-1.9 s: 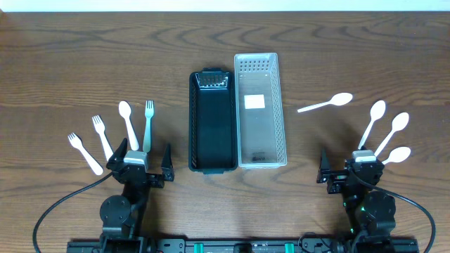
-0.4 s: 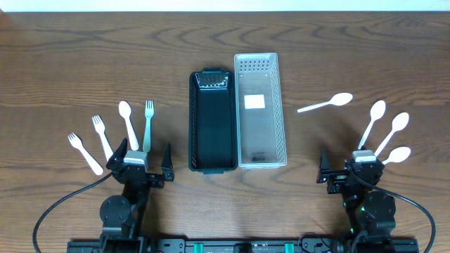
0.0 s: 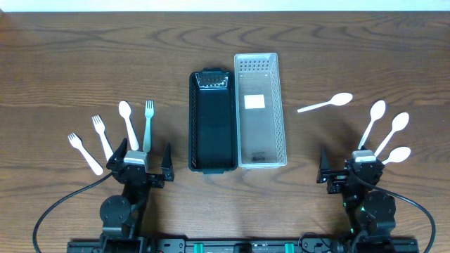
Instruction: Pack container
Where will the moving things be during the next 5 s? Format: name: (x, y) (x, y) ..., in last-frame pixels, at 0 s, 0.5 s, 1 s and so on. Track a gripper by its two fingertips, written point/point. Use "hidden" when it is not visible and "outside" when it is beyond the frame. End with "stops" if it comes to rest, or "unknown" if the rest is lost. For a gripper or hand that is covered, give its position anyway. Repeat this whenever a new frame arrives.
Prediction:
robot's left gripper: (131, 140)/(168, 145) (132, 140)/(169, 144) (128, 136)/(165, 134) (131, 132)/(168, 128) (129, 134)/(166, 130) (129, 135)/(166, 131) (129, 138)/(166, 134) stops
robot's right gripper: (322, 150)/(360, 147) (312, 149)/(345, 147) (311, 112)/(347, 112) (314, 74)/(341, 94) (321, 91)/(340, 116) (334, 69)/(355, 94) (319, 70)/(339, 96) (318, 88)/(334, 113) (317, 93)/(332, 116) (319, 88)/(336, 111) (318, 92)/(333, 111)

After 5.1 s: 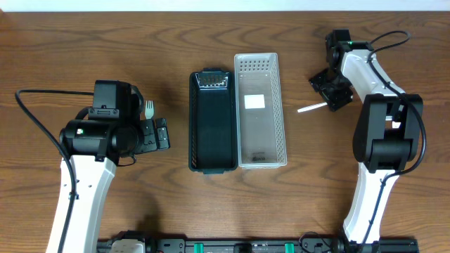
white plastic spoon: (326, 103) (326, 103) (326, 103) (326, 103) (301, 79) (259, 85) (262, 110) (259, 118) stops
robot's right gripper: (318, 93)/(332, 111) (321, 100)/(327, 107) (323, 103)/(325, 106) (324, 104)/(325, 104) (309, 74)/(310, 74) (256, 86)/(257, 86) (260, 109)/(262, 109) (252, 82)/(269, 82) (369, 57)/(389, 68) (366, 102)/(384, 112) (359, 112)/(376, 121)

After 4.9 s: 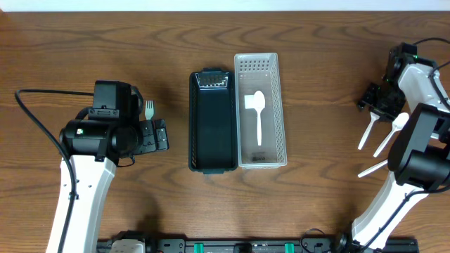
white plastic spoon: (372, 124) (371, 124) (369, 122) (359, 108) (310, 97) (266, 99) (267, 109) (267, 117) stops
robot's right gripper: (362, 110)/(379, 119) (360, 116)/(372, 122) (365, 119)/(367, 120) (358, 116)/(359, 117) (299, 69)/(300, 69) (263, 100)/(263, 100) (260, 110)/(267, 111) (335, 57)/(349, 63) (416, 98)/(432, 114) (391, 127)/(406, 141) (383, 131)/(399, 145)

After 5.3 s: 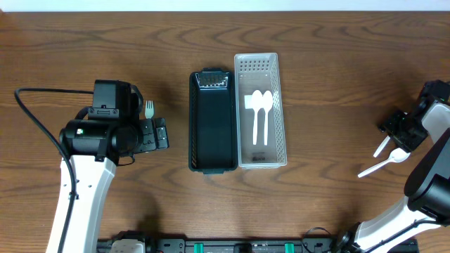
white plastic spoon: (392, 134) (392, 135) (380, 106) (341, 91) (261, 96) (260, 110) stops
white plastic spoon: (385, 162) (385, 162) (385, 162) (385, 162) (385, 162) (385, 162) (385, 162) (385, 162) (385, 162) (385, 160) (376, 137)
robot's right gripper: (383, 131)/(399, 144) (389, 136)/(393, 139) (381, 134)/(381, 135) (328, 72)/(328, 72) (261, 100)/(261, 100) (258, 110)/(264, 110) (324, 57)/(336, 62) (417, 102)/(427, 115) (394, 139)/(404, 153) (379, 149)/(391, 163) (384, 155)/(388, 159)

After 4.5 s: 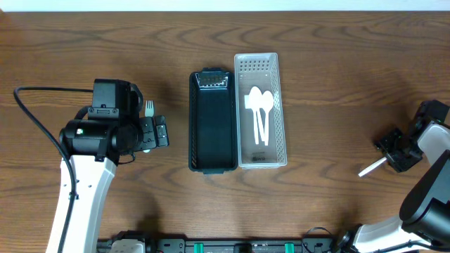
white plastic spoon: (385, 160) (376, 137) (367, 113) (320, 101) (261, 100) (261, 112) (264, 115) stops
robot's left gripper: (127, 136)/(164, 132) (127, 136)/(164, 132) (127, 136)/(164, 132) (127, 136)/(164, 132) (127, 136)/(164, 132) (127, 136)/(164, 132) (127, 136)/(164, 132) (132, 123)/(168, 121) (122, 99)/(157, 95) (132, 108)/(165, 104) (139, 122)/(169, 119)
robot's right gripper: (379, 149)/(391, 163) (384, 155)/(388, 159) (374, 149)/(374, 149) (305, 65)/(305, 65) (260, 102)/(260, 102) (258, 111)/(262, 111) (264, 59)/(279, 59) (359, 63)/(381, 72) (347, 83)/(369, 91) (344, 87)/(366, 95) (344, 87)/(366, 94)

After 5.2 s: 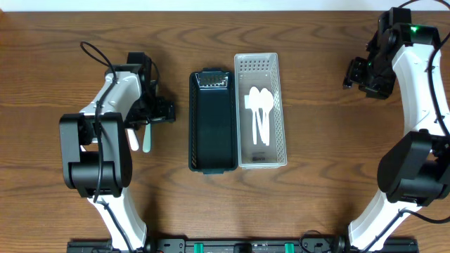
pale mint plastic fork: (148, 126) (148, 126) (148, 126) (148, 126) (148, 126) (148, 127) (147, 128) (193, 105) (215, 110) (212, 122) (212, 122)
robot's left gripper: (141, 125)/(171, 122) (142, 124)/(171, 121) (139, 126)/(168, 124) (146, 127)/(160, 127) (149, 128)/(153, 128) (150, 128)/(151, 128) (149, 129)/(149, 129) (190, 93)/(190, 93) (217, 110)/(218, 110) (206, 112)/(219, 115) (141, 90)/(171, 91)

